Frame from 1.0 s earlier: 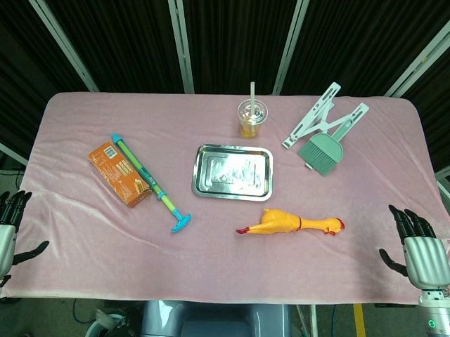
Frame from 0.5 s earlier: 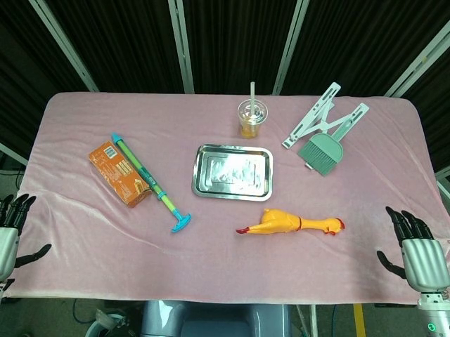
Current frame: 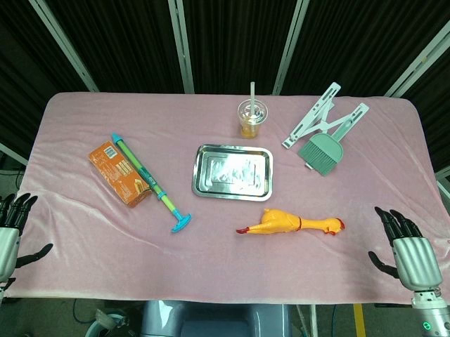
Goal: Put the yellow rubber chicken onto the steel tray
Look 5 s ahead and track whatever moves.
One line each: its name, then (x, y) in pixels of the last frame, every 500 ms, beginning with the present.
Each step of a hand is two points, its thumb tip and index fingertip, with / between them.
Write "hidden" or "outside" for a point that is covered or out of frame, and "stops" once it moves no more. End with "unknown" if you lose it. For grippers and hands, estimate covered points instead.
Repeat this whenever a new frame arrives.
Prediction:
yellow rubber chicken: (290, 223) (290, 223) (290, 223) (290, 223) (290, 223) (286, 218) (282, 223) (270, 222) (259, 218) (254, 221) (253, 223)
left robot hand: (53, 244)/(37, 197) (56, 243)/(43, 194) (58, 242)/(44, 194) (58, 243)/(45, 195) (54, 245)/(41, 197) (62, 246)/(51, 200) (98, 240)/(94, 197) (155, 237)/(159, 190) (208, 237)/(219, 190) (230, 234)/(241, 189) (235, 229)/(246, 201)
right robot hand: (369, 252)/(375, 207) (346, 240)/(346, 197) (324, 235)/(317, 198) (317, 232)/(311, 204) (311, 231)/(307, 215) (307, 227)/(309, 218) (306, 232)/(307, 223) (295, 231)/(296, 221) (285, 227)/(287, 217) (280, 229)/(281, 220) (277, 234)/(279, 224)

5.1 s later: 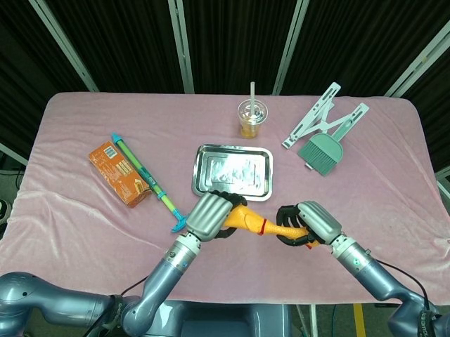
yellow rubber chicken: (252, 223) (252, 225) (254, 224) (254, 224) (255, 225) (257, 225) (264, 221) (263, 207) (249, 186) (234, 175) (235, 170)
left robot hand: (236, 227)/(246, 204) (234, 229)/(246, 206) (234, 231)/(247, 191) (236, 229)/(247, 201) (237, 229)/(247, 206) (238, 233)/(247, 197) (232, 234)/(237, 179) (198, 230)/(198, 176) (148, 230)/(142, 178) (134, 227)/(126, 175) (132, 225)/(122, 174)
right robot hand: (277, 235)/(279, 225) (276, 237)/(278, 227) (277, 234)/(280, 225) (278, 234)/(280, 225) (278, 236)/(280, 226) (281, 235)/(283, 226) (287, 231)/(290, 222) (285, 218)/(289, 208) (269, 197)/(273, 188) (253, 184)/(257, 175) (254, 180)/(257, 171)

